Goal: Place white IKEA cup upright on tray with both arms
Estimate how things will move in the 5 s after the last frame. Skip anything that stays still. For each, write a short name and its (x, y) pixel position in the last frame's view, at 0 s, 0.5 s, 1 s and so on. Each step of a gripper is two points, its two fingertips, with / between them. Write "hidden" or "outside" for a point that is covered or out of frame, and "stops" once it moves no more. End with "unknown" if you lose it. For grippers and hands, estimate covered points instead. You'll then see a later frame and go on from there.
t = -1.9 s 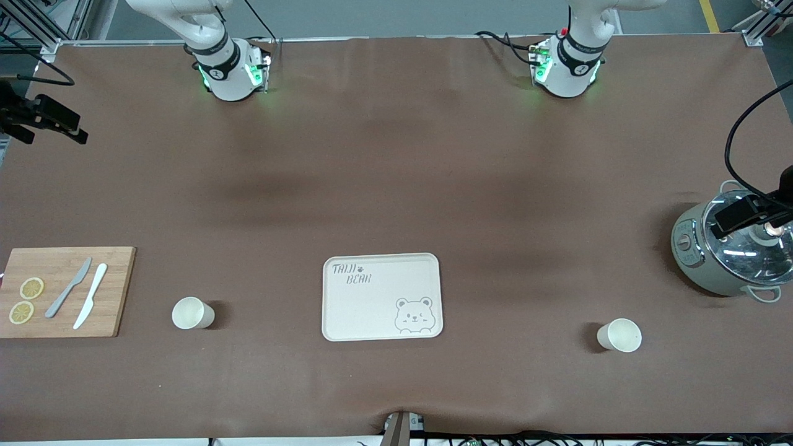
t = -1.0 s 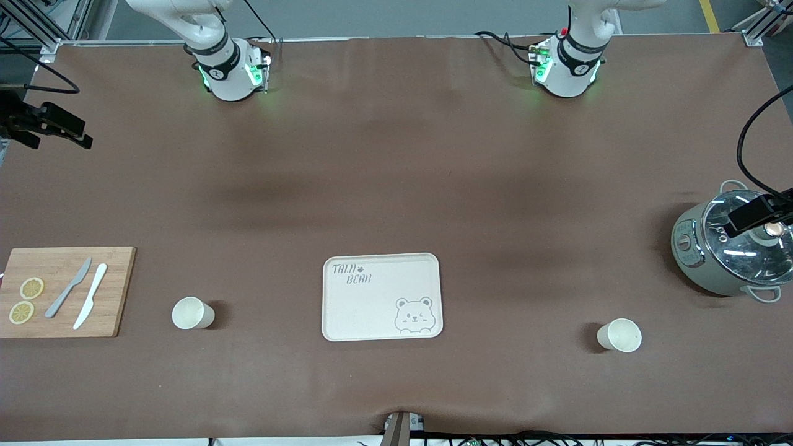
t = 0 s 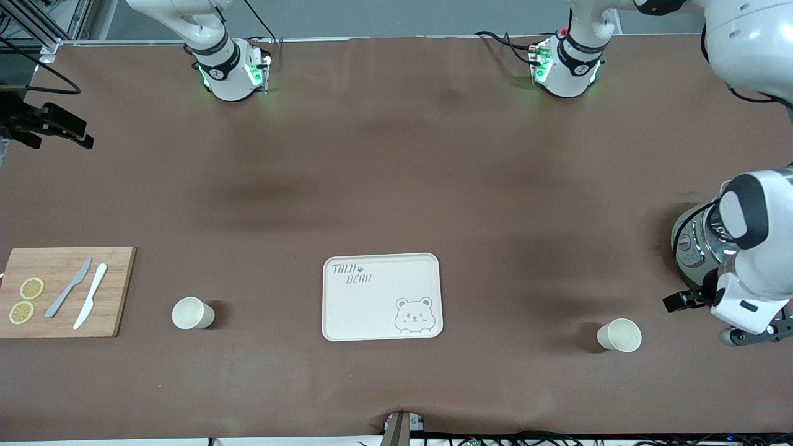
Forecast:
white cup: (619, 336) (619, 336) (619, 336) (619, 336) (620, 336) (624, 341) (628, 344) (600, 337) (557, 325) (512, 309) (466, 294)
robot's left gripper: (671, 308)/(714, 299) (649, 334)/(686, 324) (632, 339)/(666, 329) (624, 337)/(656, 327) (628, 335)/(641, 330) (633, 335)/(634, 334) (644, 343)/(645, 343) (619, 333)/(620, 332) (558, 318)/(559, 317) (502, 300)/(502, 299) (464, 282)/(465, 281)
robot's right gripper: (42, 145)/(91, 145) (41, 146)/(90, 146) (58, 179)/(104, 178) (102, 245)/(144, 244) (126, 278)/(165, 277) (147, 296)/(183, 297) (150, 308)/(185, 310) (155, 311)/(189, 313) (162, 313)/(194, 316) (169, 314)/(193, 316) (182, 315)/(186, 316)

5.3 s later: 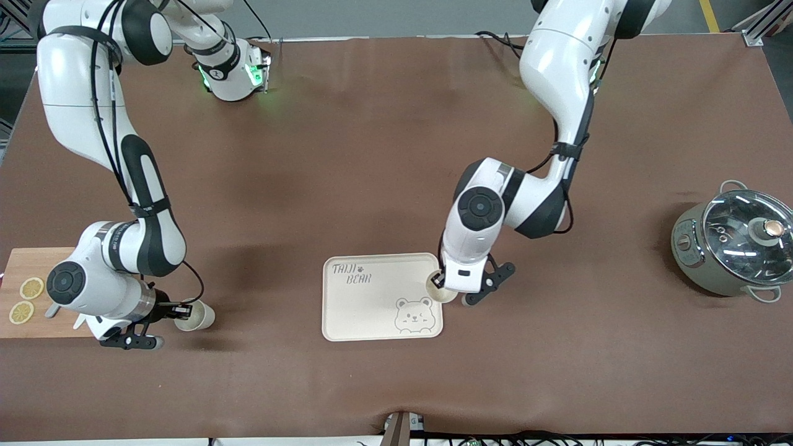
white cup: (193, 315) (230, 306) (267, 296) (301, 289) (327, 289) (346, 289) (351, 290) stops
white cup: (442, 286) (434, 283) (425, 280) (418, 278) stops
robot's left gripper: (451, 279)/(452, 278) (433, 276)/(434, 276) (427, 272)/(427, 272) (420, 278)/(434, 268) (416, 289)/(444, 268) (460, 303)/(491, 280) (521, 300)/(556, 278) (572, 293)/(611, 275) (624, 281)/(668, 269) (663, 268)/(711, 261) (691, 259)/(742, 253)
robot's right gripper: (184, 316)/(185, 316) (202, 305)/(203, 305) (241, 295)/(242, 295) (296, 281)/(297, 282) (329, 283)/(330, 284) (339, 284)/(340, 284) (345, 285)/(346, 286) (345, 287)/(346, 287) (340, 284)/(352, 291) (326, 274)/(354, 292) (278, 229)/(313, 248)

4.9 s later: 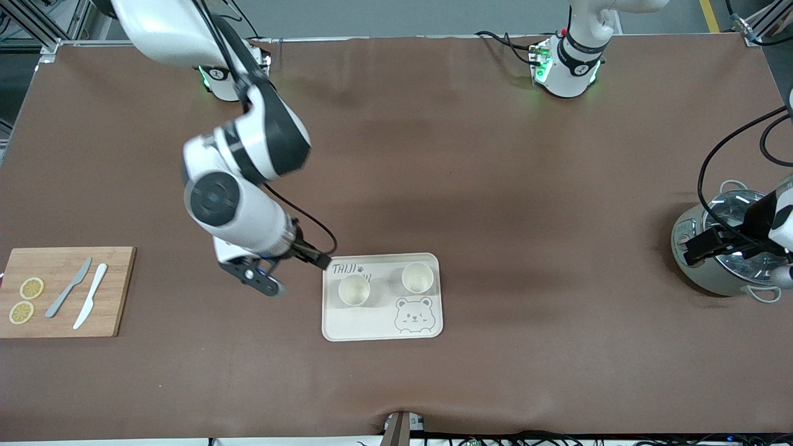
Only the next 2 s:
robot's left gripper: (688, 261)/(739, 255) (697, 253)/(749, 247) (710, 239)/(763, 233) (729, 197)/(784, 191) (712, 178)/(768, 174)
robot's right gripper: (289, 242)/(323, 261) (212, 141)/(253, 155) (88, 127)/(131, 131) (43, 136)/(89, 139) (43, 137)/(89, 140)

